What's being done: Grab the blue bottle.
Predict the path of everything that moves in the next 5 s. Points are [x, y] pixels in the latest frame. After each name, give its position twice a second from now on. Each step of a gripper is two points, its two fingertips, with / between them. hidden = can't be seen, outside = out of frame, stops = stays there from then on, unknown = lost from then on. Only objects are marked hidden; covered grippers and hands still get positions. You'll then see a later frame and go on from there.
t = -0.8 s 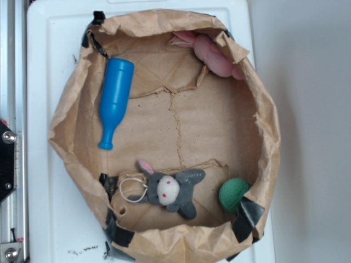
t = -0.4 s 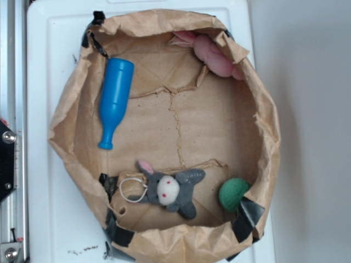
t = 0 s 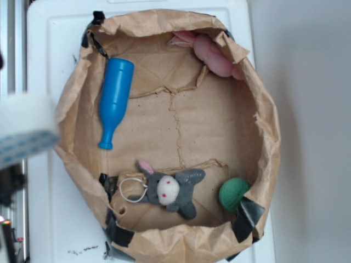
blue plastic bottle: [115, 100] hidden hidden [115, 100] [115, 100] [115, 100] [115, 100] [115, 100] [115, 100] [115, 101] [123, 101]
black robot gripper: outside outside [69, 114]/[137, 140] [72, 96]/[139, 118] [77, 99]/[141, 118] [102, 121]/[164, 138] [121, 140]/[179, 158] [125, 150]/[180, 172] [111, 123]/[162, 140] [99, 99]/[148, 110] [107, 100]/[147, 109]

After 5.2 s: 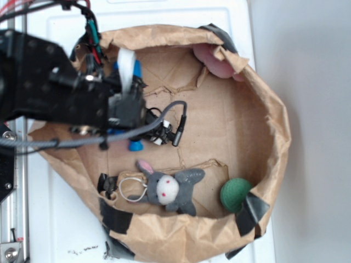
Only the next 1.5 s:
blue plastic bottle: [131, 102] [130, 101] [116, 107] [98, 123]
black robot gripper: [114, 101]/[147, 108] [116, 99]/[143, 104] [102, 103]/[131, 110] [84, 113]/[114, 125]

